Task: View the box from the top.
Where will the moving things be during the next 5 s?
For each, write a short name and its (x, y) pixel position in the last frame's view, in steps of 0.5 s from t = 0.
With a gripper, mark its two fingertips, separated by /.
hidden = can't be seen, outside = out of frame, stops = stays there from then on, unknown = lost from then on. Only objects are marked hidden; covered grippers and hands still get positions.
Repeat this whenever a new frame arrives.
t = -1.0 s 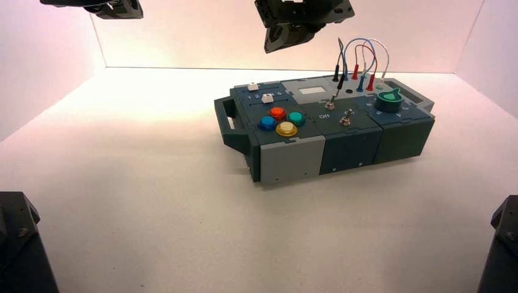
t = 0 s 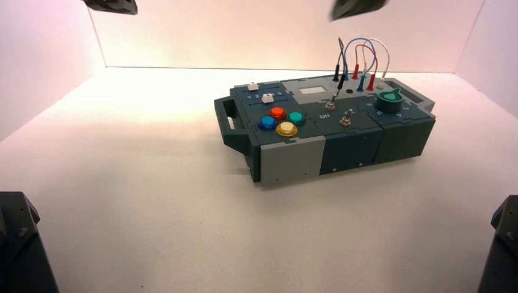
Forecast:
left gripper: (136, 13)/(129, 13) outside outside outside outside outside outside (197, 2)/(196, 1) outside outside outside
right gripper: (332, 19)/(335, 19) (372, 2)/(375, 2) outside outside outside outside outside (425, 9)/(430, 11) (424, 2)/(429, 4) (421, 1)/(426, 3) (420, 1)/(424, 2)

